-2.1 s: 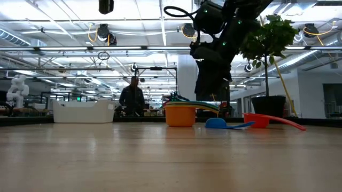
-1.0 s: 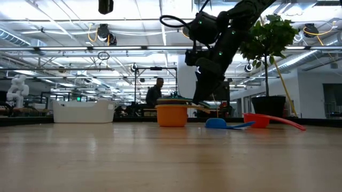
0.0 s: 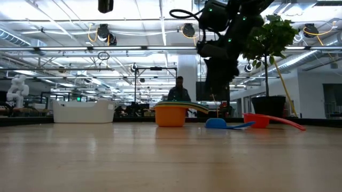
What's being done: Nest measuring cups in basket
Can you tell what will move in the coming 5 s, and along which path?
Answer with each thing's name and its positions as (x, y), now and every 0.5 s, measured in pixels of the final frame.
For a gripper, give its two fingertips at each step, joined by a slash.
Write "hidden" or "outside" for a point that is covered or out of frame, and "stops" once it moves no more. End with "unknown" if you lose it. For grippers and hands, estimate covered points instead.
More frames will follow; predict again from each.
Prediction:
red measuring cup: (265, 121) (265, 121) (265, 121) (265, 121) (265, 121) (263, 115) (249, 85) (217, 46) (190, 32) (181, 36) (184, 38)
robot's left gripper: outside outside outside outside outside outside (128, 25)/(136, 12) (136, 39)/(147, 24) (137, 34)/(148, 18) (141, 33)/(151, 18) (166, 30)/(172, 20)
robot's right gripper: (207, 90)/(213, 93) (238, 88)/(246, 90) (271, 103)/(278, 102) (285, 126)/(295, 124) (287, 129)/(294, 127) (285, 120)/(291, 120) (267, 85)/(273, 90) (230, 46)/(236, 54) (201, 39)/(205, 47) (199, 48)/(201, 54) (204, 50)/(205, 56)

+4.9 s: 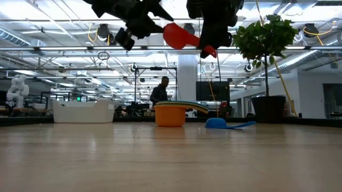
red measuring cup: (184, 39) (185, 36) (185, 35) (183, 28) (176, 12) hidden hidden hidden hidden hidden hidden
robot's left gripper: (164, 31)/(171, 20) (166, 25)/(170, 19) (168, 22)/(168, 22) (165, 17)/(165, 17) (158, 4)/(158, 4) outside outside stops
robot's right gripper: (202, 49)/(204, 56) (203, 50)/(205, 56) (203, 50)/(205, 56) (203, 40)/(207, 51) (204, 23)/(211, 39) (195, 10)/(201, 28) outside/(191, 10) outside outside outside outside

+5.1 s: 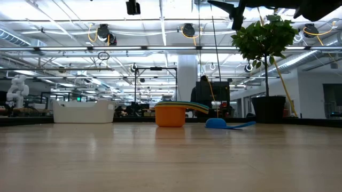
red measuring cup: hidden hidden hidden (182, 0) (180, 37) (178, 74) (174, 89) (174, 92) (175, 97) (176, 101) (177, 104)
robot's left gripper: outside outside outside outside (155, 19)/outside (142, 29)/(150, 5) stops
robot's right gripper: outside outside outside outside (206, 12)/(206, 12) (197, 55)/(197, 55) (190, 72)/(190, 72) (191, 76)/(192, 78) (192, 77)/(198, 89) (196, 77)/(204, 90) (211, 81)/(221, 93)

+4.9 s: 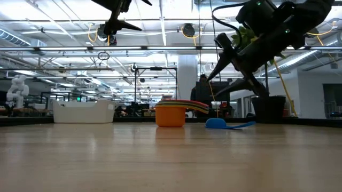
robot's left gripper: (141, 29)/(151, 5) (142, 28)/(151, 3) (143, 24)/outside (144, 20)/outside (144, 22)/outside (143, 22)/outside (144, 22)/outside (142, 24)/outside (136, 28)/(146, 2) (130, 34)/(139, 9) (129, 38)/(139, 17)
robot's right gripper: (208, 81)/(218, 93) (210, 77)/(217, 87) (206, 93)/(212, 100) (200, 106)/(206, 107) (201, 108)/(204, 108) (201, 107)/(204, 108) (207, 98)/(217, 107) (231, 80)/(247, 94) (234, 75)/(253, 89) (233, 81)/(252, 96) (244, 96)/(265, 111)

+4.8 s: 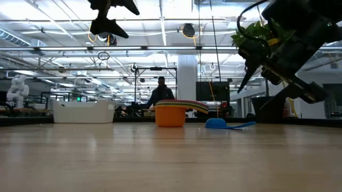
small blue measuring cup: (223, 124) (223, 124) (223, 124) (223, 121) (222, 104) (221, 88) (221, 75) hidden hidden hidden hidden
robot's left gripper: (128, 37)/(138, 14) (128, 39)/(139, 17) (128, 39)/(140, 17) (133, 31)/(145, 7) (137, 23)/outside (136, 20)/outside (134, 19)/outside outside outside outside outside
robot's right gripper: (240, 91)/(260, 106) (253, 107)/(275, 122) (242, 112)/(263, 128) (238, 119)/(254, 134) (244, 124)/(250, 130) (251, 115)/(251, 115) (234, 62)/(234, 62) outside outside outside outside

